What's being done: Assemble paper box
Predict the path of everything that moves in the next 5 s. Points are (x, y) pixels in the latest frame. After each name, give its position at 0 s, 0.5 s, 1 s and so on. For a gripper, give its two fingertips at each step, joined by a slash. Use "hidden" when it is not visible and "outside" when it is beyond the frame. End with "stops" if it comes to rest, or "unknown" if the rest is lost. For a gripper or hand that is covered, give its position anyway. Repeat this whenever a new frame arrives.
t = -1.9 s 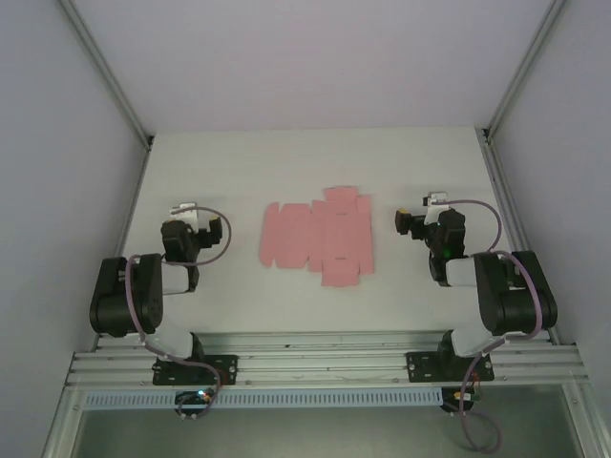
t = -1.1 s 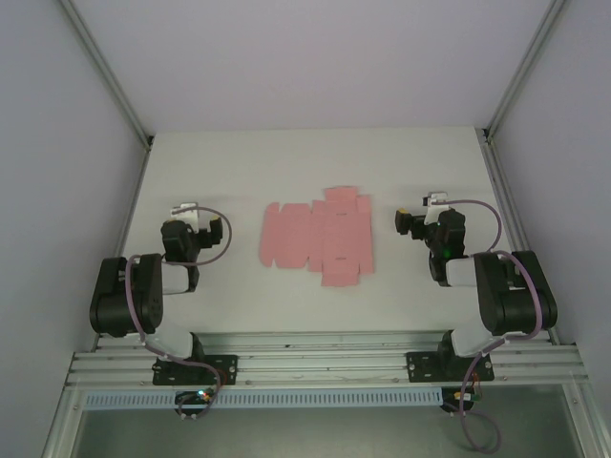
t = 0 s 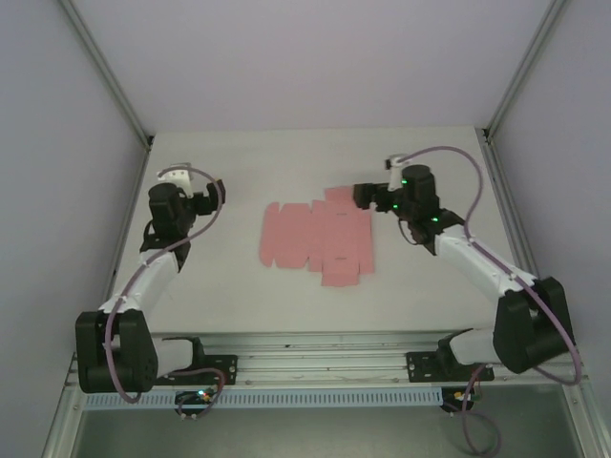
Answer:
pink paper box: (321, 236) (321, 236) (322, 233) (322, 230) (322, 227) (323, 185) (331, 183) (335, 187) (329, 207) (324, 235) (321, 246)
robot's left gripper: (181, 184)/(215, 179) (232, 216)/(258, 210) (259, 222)/(281, 217) (283, 225)/(295, 222) (291, 214)/(291, 214) (282, 179)/(282, 179) (289, 184)/(289, 185) (267, 181)/(283, 187) (203, 211)/(240, 208) (207, 214)/(242, 211) (214, 215)/(248, 211)
robot's right gripper: (359, 184)/(390, 180) (332, 222)/(359, 224) (335, 220)/(362, 223) (335, 219)/(361, 222) (343, 221)/(370, 223) (382, 204)/(406, 208) (376, 197)/(387, 195) (380, 198)/(380, 198) (368, 232)/(368, 232) (357, 215)/(358, 215) (345, 207)/(345, 206)

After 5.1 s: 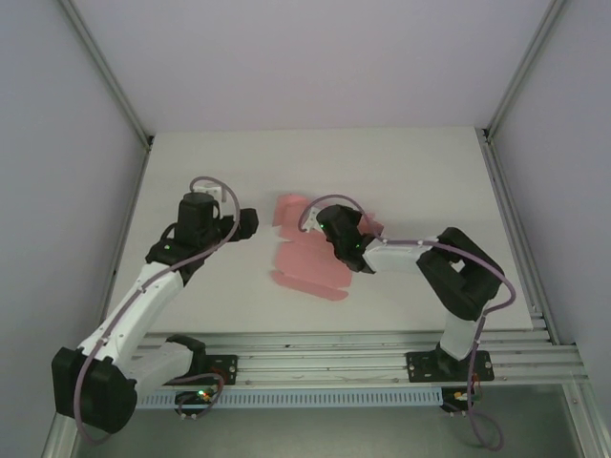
pink paper box: (321, 246) (317, 248) (315, 246) (316, 244) (312, 241) (311, 239) (311, 239) (310, 236) (313, 241) (316, 245) (319, 245)
robot's left gripper: (216, 216)/(250, 212) (238, 200)/(269, 195) (260, 203)/(288, 201) (273, 199)/(302, 198) (252, 206)/(280, 204) (268, 213)/(275, 211) (278, 209)/(279, 209) (283, 205)/(283, 205) (301, 215)/(301, 215) (314, 224)/(314, 225) (286, 223)/(306, 236)
robot's right gripper: (341, 207)/(341, 207) (334, 208)/(335, 208) (332, 207)/(332, 206) (338, 208)/(338, 208) (344, 209)/(345, 208) (345, 210)/(345, 210) (345, 213)/(346, 212) (348, 208)/(349, 208) (349, 213)/(349, 213) (351, 218)/(352, 218) (351, 213)/(351, 213)

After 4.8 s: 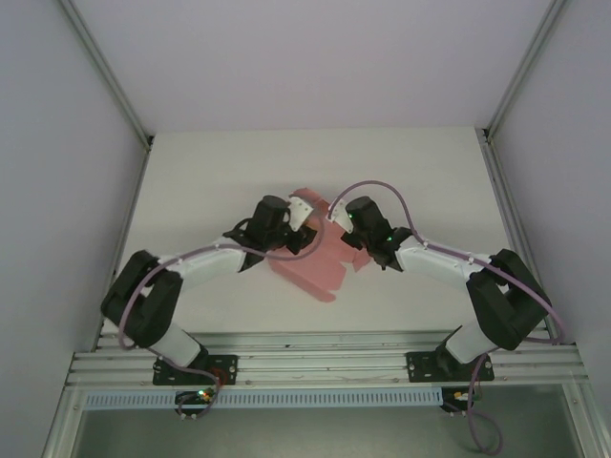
pink paper box: (318, 244) (321, 247) (325, 252) (330, 249) (331, 248) (331, 249) (331, 250) (330, 251) (330, 253) (324, 255) (325, 258)
robot's left gripper: (307, 221)/(315, 228) (262, 210)/(290, 222) (235, 222)/(262, 218) (269, 220)/(289, 224) (282, 224)/(297, 230) (296, 228)/(307, 234) (303, 223)/(314, 230) (304, 223)/(317, 232) (305, 222)/(315, 229) (309, 223)/(310, 224) (310, 223)/(311, 224)
robot's right gripper: (351, 216)/(351, 215) (344, 211)/(344, 210) (340, 213)/(340, 213) (337, 211)/(337, 211) (339, 211)/(339, 211) (339, 213)/(339, 213) (343, 213)/(343, 213) (343, 214)/(343, 213) (344, 216)/(344, 216) (337, 224)/(341, 216) (345, 208)/(364, 195)

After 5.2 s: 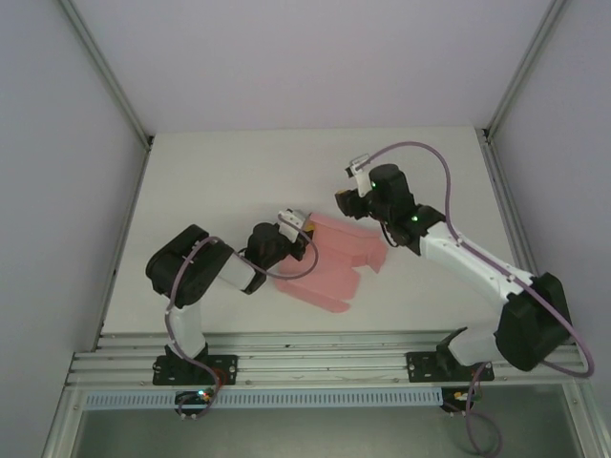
pink paper box: (328, 260) (331, 261) (327, 265) (326, 266) (322, 261) (321, 261) (320, 260) (319, 259) (322, 251) (312, 245) (311, 244)
robot's left gripper: (313, 224)/(315, 225) (311, 226)/(316, 229) (300, 227)/(311, 234) (304, 234)/(306, 235) (308, 224)/(309, 224) (295, 226)/(307, 232) (298, 224)/(307, 229) (309, 224)/(309, 225) (303, 218)/(303, 218) (290, 211)/(290, 211) (291, 213)/(291, 213)
robot's right gripper: (340, 190)/(359, 181) (331, 221)/(342, 215) (329, 228)/(340, 223) (330, 228)/(341, 222) (330, 226)/(341, 222) (329, 228)/(341, 224) (330, 228)/(341, 224) (330, 227)/(342, 223) (337, 224)/(362, 216) (364, 214)/(397, 207) (347, 226)/(374, 218)

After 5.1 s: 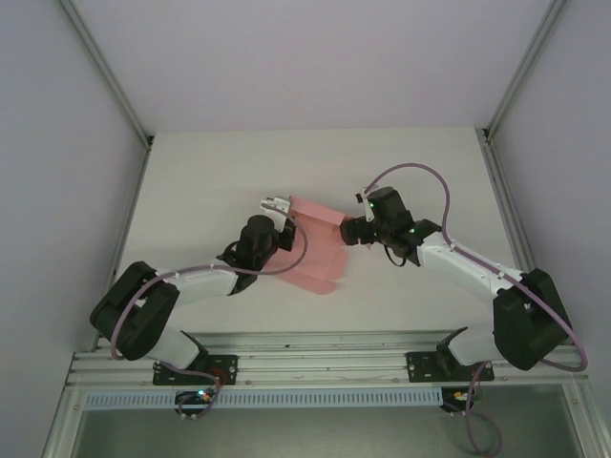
pink paper box: (311, 244) (311, 242) (311, 239) (308, 236) (305, 232) (303, 229) (296, 230) (293, 231) (294, 233) (301, 234) (303, 228)
robot's left gripper: (291, 213)/(291, 213) (289, 213)/(289, 213) (288, 211)/(289, 211) (290, 211)/(290, 211) (279, 204)/(279, 204) (275, 202)/(275, 202) (277, 204)/(277, 204) (269, 203)/(269, 203) (271, 206)/(271, 206) (277, 210)/(277, 210) (272, 200)/(273, 200)
robot's right gripper: (345, 224)/(372, 216) (356, 217)/(390, 212) (364, 233)/(398, 228) (342, 217)/(374, 211) (360, 222)/(393, 215) (373, 219)/(399, 215) (338, 223)/(358, 213) (321, 219)/(340, 210) (320, 228)/(337, 214) (319, 203)/(333, 194) (325, 189)/(330, 187)

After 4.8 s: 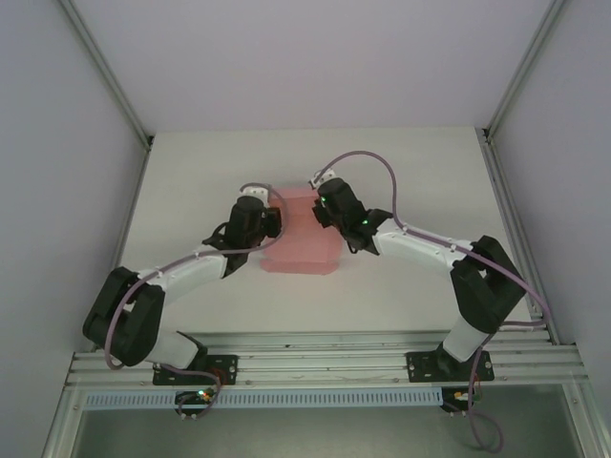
pink paper box: (302, 231) (305, 223) (305, 228) (305, 224) (305, 221) (305, 219) (305, 223) (292, 235) (294, 240) (305, 244) (306, 247)
robot's left gripper: (276, 208)/(276, 208) (271, 203)/(271, 203) (276, 206)/(276, 206) (274, 204)/(274, 204) (275, 202)/(276, 202) (276, 198)/(276, 198) (280, 200)/(280, 200) (278, 197)/(278, 197) (309, 220)/(309, 220) (315, 209)/(314, 233) (298, 151)/(317, 185)
robot's right gripper: (323, 195)/(328, 193) (333, 188)/(337, 187) (330, 196)/(347, 191) (319, 210)/(347, 195) (332, 195)/(344, 191) (336, 195)/(337, 195) (311, 206)/(342, 195) (359, 186)/(392, 183) (395, 218)/(428, 225) (397, 223)/(430, 231) (361, 217)/(393, 213)

